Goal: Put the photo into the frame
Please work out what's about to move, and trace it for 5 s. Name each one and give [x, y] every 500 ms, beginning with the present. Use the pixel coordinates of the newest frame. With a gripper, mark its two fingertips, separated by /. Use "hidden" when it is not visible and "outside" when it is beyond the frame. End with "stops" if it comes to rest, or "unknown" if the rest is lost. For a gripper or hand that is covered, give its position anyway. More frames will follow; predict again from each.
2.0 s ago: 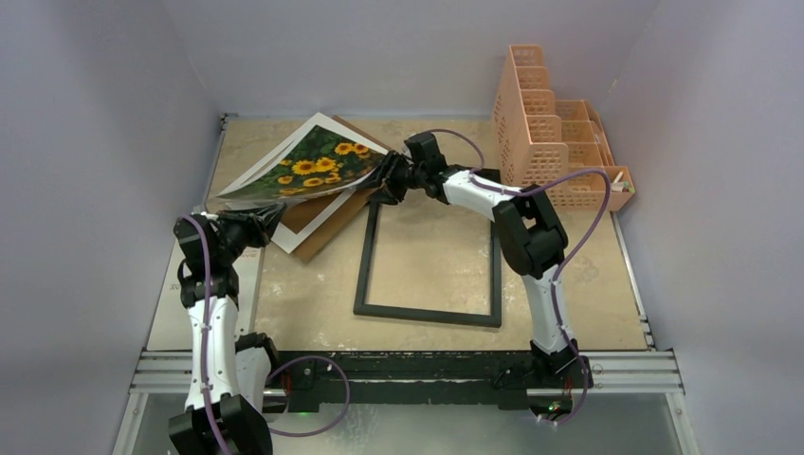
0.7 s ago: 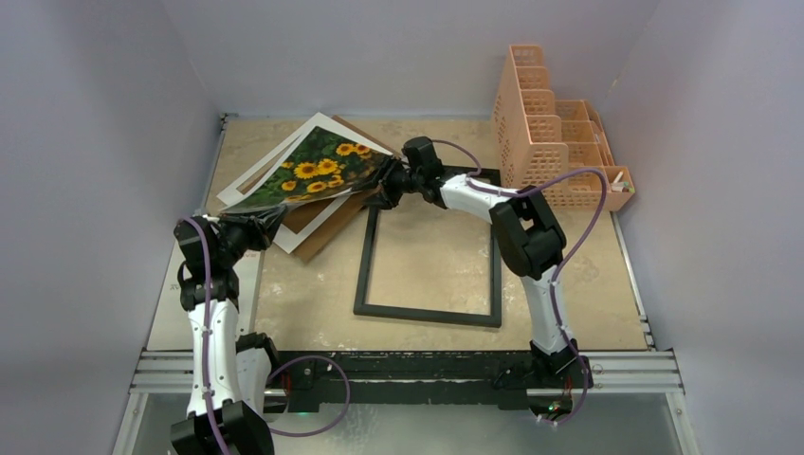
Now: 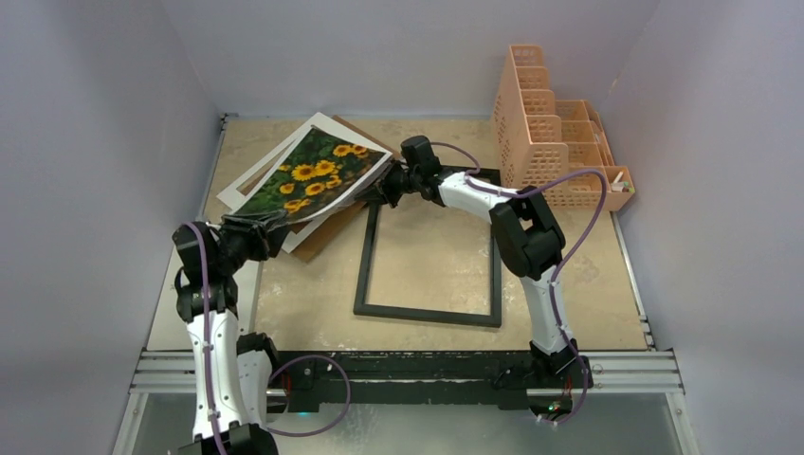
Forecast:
sunflower photo: [312, 175] [322, 170] [322, 164] [326, 167] [329, 174] [325, 175] stops
clear plastic sheet: [315, 180] [324, 176] [328, 169] [354, 179] [385, 208] [386, 222] [387, 229] [387, 235] [383, 238] [383, 233] [384, 224]
robot's left gripper: [289, 224]/[284, 211] [290, 251]/[287, 217] [270, 237]/[280, 206] [281, 232]/[296, 207] [294, 215]/[309, 194] [297, 223]/[312, 205] [298, 228]/[314, 211] stops
robot's right gripper: [356, 197]/[356, 197] [367, 176]/[367, 176] [369, 151]/[369, 151] [396, 159]/[396, 159] [432, 182]/[432, 182] [430, 190]/[436, 192] [431, 204]/[450, 215] [425, 223]/[442, 237] [409, 220]/[421, 230] [401, 206]/[403, 208] [403, 199]/[403, 199]

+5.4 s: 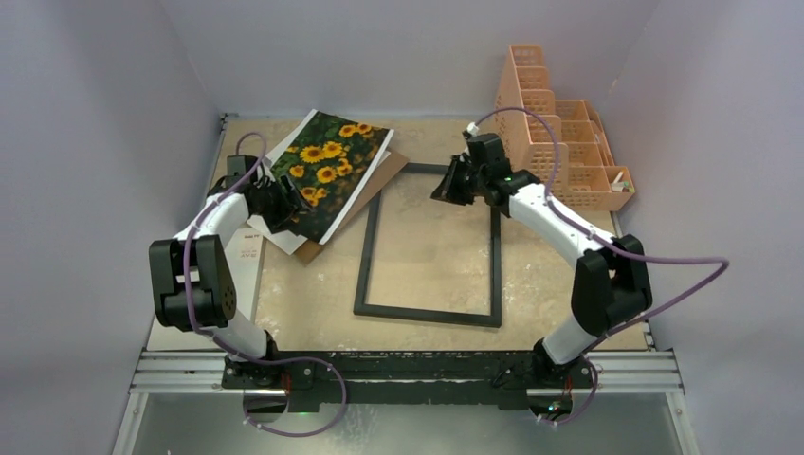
clear plastic sheet: [384, 217] [421, 212] [430, 218] [428, 222] [422, 213] [413, 210] [417, 230] [424, 240] stops
robot's left gripper: [298, 224]/[315, 210] [347, 220]/[358, 216] [363, 215]/[368, 214] [360, 200]/[365, 198] [360, 196]/[367, 194] [329, 179]/[338, 176] [328, 196]/[339, 192] [345, 208]/[358, 201] [358, 217]/[370, 212] stops
robot's right gripper: [433, 195]/[433, 195] [473, 179]/[473, 179] [479, 186]/[479, 186] [475, 195]/[475, 195] [456, 181]/[456, 181] [430, 175]/[430, 175] [449, 225]/[449, 225] [464, 228]/[464, 228] [463, 239]/[463, 239] [465, 244]/[465, 244] [466, 246]/[466, 246]

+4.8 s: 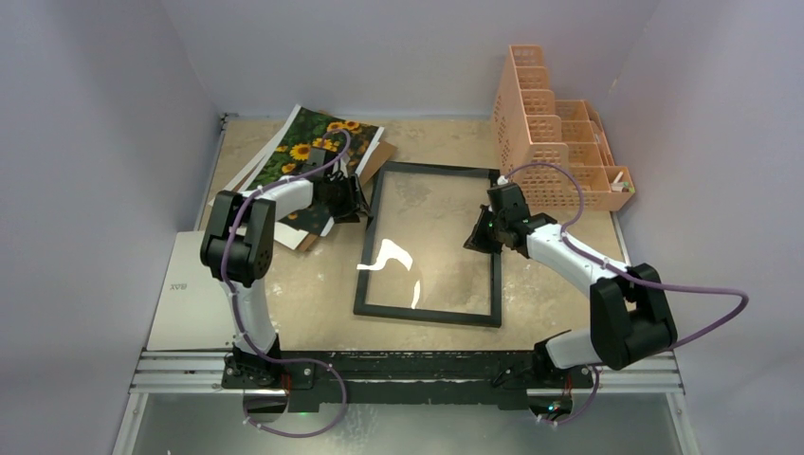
robot's right gripper: [465, 245]/[465, 245] [467, 248]/[467, 248] [468, 246]/[468, 246] [470, 243]/[470, 243] [472, 243]/[472, 243] [472, 243]/[472, 243] [469, 245]/[471, 245] [457, 236]/[476, 237] [457, 238]/[476, 240] [469, 231]/[491, 236] [483, 232]/[510, 241]

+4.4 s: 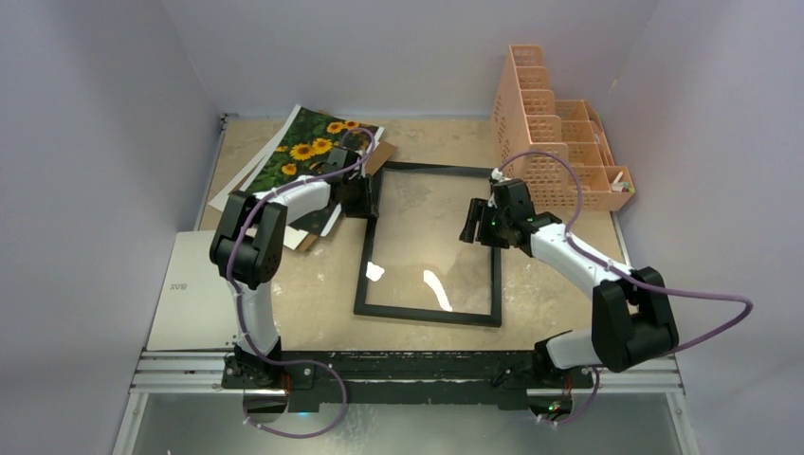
robot's left gripper: [367, 215]/[375, 214] [366, 216]/[377, 214] [369, 220]/[382, 217] [366, 230]/[379, 228] [359, 248]/[374, 246] [337, 229]/[361, 227] [289, 227]/[313, 218] [280, 261]/[296, 242] [286, 245]/[293, 231] stops
robot's right gripper: [461, 237]/[482, 240] [484, 228]/[511, 237] [473, 249]/[497, 256] [470, 258]/[494, 263] [472, 259]/[495, 266] [466, 208]/[488, 215] [393, 178]/[411, 184] [383, 190]/[398, 197] stops

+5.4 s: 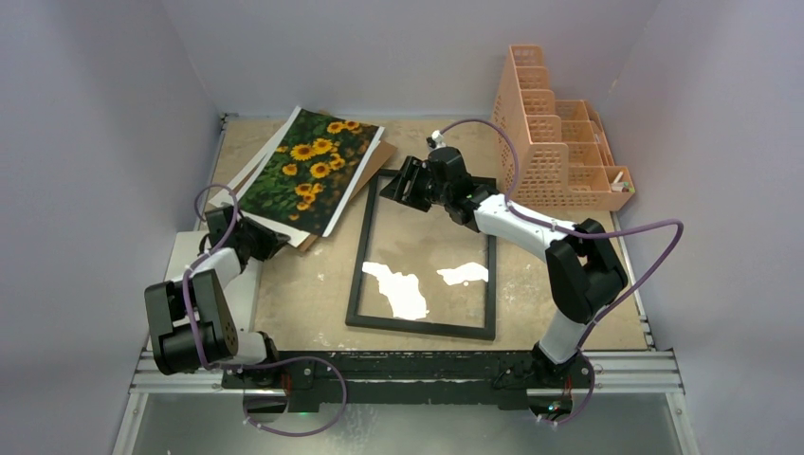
sunflower photo: [312, 170] [305, 161] [298, 151] [272, 146] [298, 159] [299, 160] [296, 162] [287, 165] stops
white mat border: [295, 177] [289, 165] [272, 152] [227, 136] [250, 136] [268, 130] [291, 135] [324, 163] [339, 171] [348, 194] [348, 194]
robot's left gripper: [285, 239]/[287, 236] [270, 208]/[271, 206] [227, 175]/[228, 174] [206, 122]/[208, 120] [220, 100]/[223, 99] [232, 80]/[234, 80] [271, 83]/[272, 83] [291, 97]/[292, 96] [270, 127]/[281, 120] [278, 229]/[296, 216] [284, 234]/[301, 222]
robot's right gripper: [382, 192]/[397, 198] [383, 191]/[398, 197] [384, 184]/[400, 189] [389, 178]/[406, 183] [391, 166]/[409, 170] [376, 146]/[398, 138] [370, 142]/[392, 131] [389, 119]/[419, 109] [387, 129]/[419, 123] [386, 182]/[414, 180] [389, 189]/[412, 187]

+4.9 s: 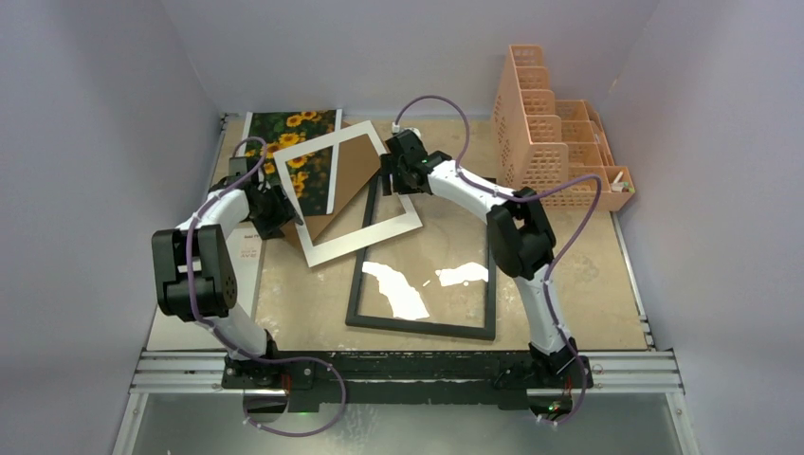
white mat border: [348, 194] [348, 194] [357, 191] [377, 209] [409, 234] [429, 242] [428, 246] stops
robot's left gripper: [284, 233]/[301, 221] [287, 231]/[303, 220] [286, 223]/[302, 211] [289, 222]/[305, 210] [293, 221]/[308, 209] [303, 220]/[318, 208] [318, 218]/[334, 207] [334, 217]/[350, 208] [353, 230]/[367, 224] [360, 236]/[374, 230] [361, 237]/[375, 231]
robot's right gripper: [389, 190]/[413, 188] [397, 193]/[413, 191] [404, 195]/[412, 193] [423, 206]/[432, 205] [460, 250]/[470, 250] [483, 269]/[493, 271] [479, 277]/[489, 278] [457, 260]/[470, 261] [430, 278]/[439, 277] [428, 297]/[433, 296] [426, 303]/[430, 302]

